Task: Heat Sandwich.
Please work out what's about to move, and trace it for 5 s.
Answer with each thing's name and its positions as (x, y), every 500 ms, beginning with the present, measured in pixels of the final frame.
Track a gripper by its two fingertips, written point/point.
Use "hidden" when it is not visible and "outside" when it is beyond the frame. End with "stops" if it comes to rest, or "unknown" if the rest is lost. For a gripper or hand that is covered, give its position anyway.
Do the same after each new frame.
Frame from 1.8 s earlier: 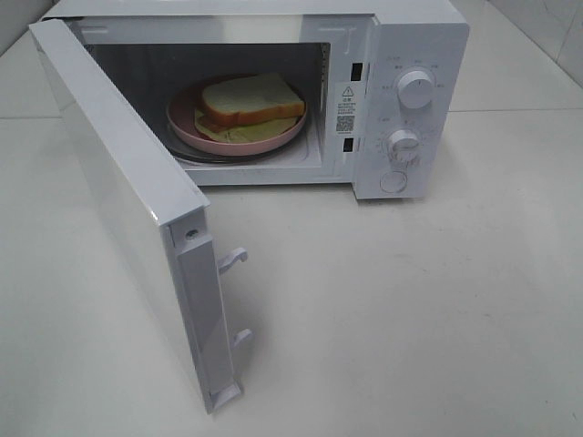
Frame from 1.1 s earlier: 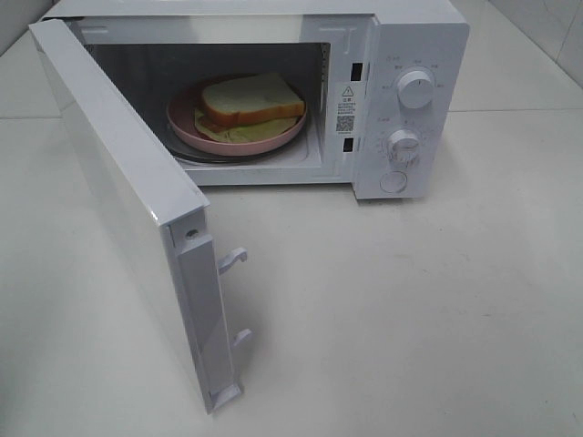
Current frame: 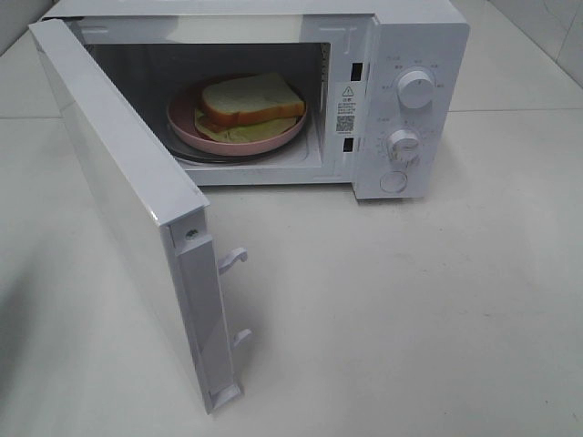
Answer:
white microwave door: (135, 196) (135, 196) (135, 196) (189, 157) (213, 128) (214, 118) (214, 115) stops
left gripper: outside (0, 160)/(1, 166) (78, 158)/(82, 164) (143, 133)/(148, 138) (208, 113)/(213, 117) (262, 102)/(268, 105) (306, 96)/(313, 99) (331, 95)/(337, 98) (322, 97)/(328, 100) (310, 110)/(317, 113) (297, 147)/(304, 150)

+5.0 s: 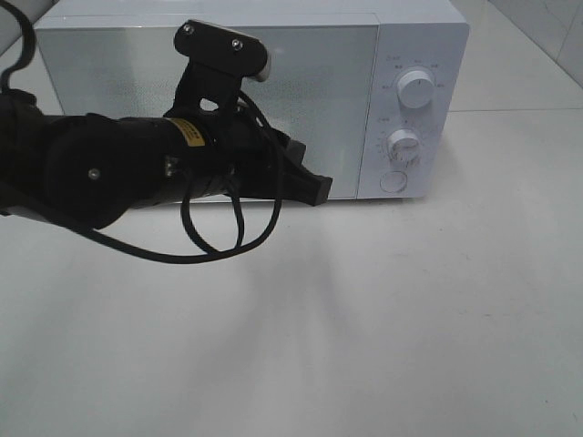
left gripper: (297, 147)/(304, 150) (300, 188)/(319, 217) (137, 153)/(163, 203) outside outside outside outside outside outside outside outside

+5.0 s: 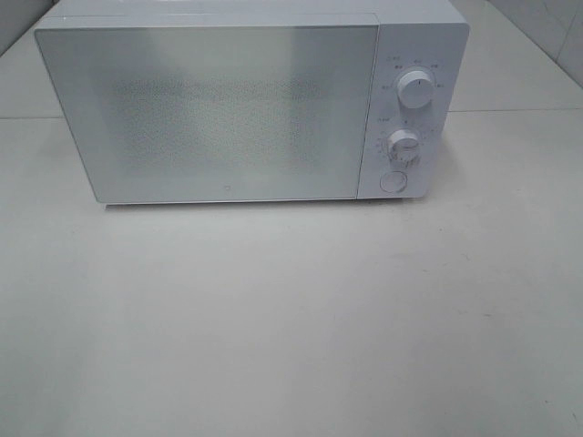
right gripper: outside outside (563, 93)/(581, 80) (503, 91)/(535, 75) (463, 133)/(501, 130) (433, 156)/(483, 156) (409, 165)/(466, 167) (394, 155)/(451, 157) (374, 149)/(432, 149) (370, 144)/(424, 144) (387, 143)/(420, 144)

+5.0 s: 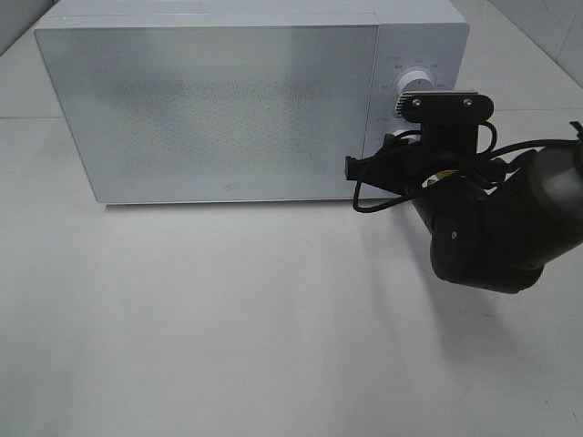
right gripper: (388, 143)/(420, 144) (389, 142)/(419, 145) (389, 142)/(419, 146) (391, 138)/(417, 152) (395, 134)/(414, 157) (402, 132)/(407, 160) (408, 131)/(402, 161) (411, 131)/(401, 160) (411, 131)/(401, 160) (416, 123)/(410, 178) (409, 153)/(424, 216)

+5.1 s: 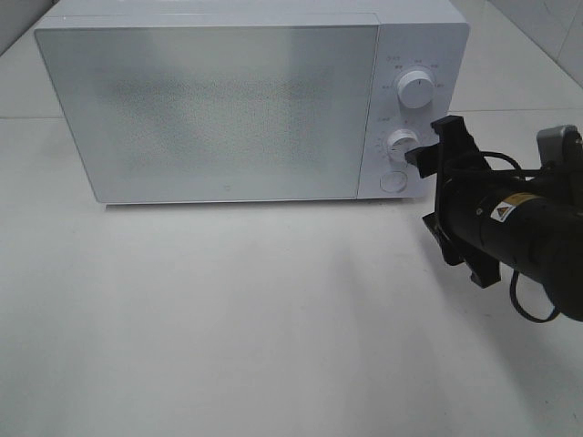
right gripper: (408, 157)/(426, 221) (412, 197)/(411, 201) (482, 253)/(502, 223) (562, 258)/(581, 244) outside outside outside outside outside outside (521, 107)/(560, 101)

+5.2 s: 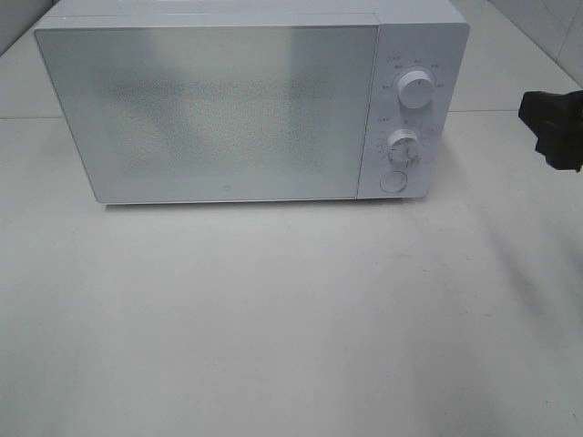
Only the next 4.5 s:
right gripper: (521, 107)/(560, 101) (506, 156)/(555, 156) (457, 194)/(522, 194) (407, 207)/(478, 207) (402, 201)/(467, 212) (417, 189)/(455, 246) (431, 185)/(442, 275) (429, 215)/(435, 262) (423, 208)/(428, 234) (411, 192)/(416, 204)

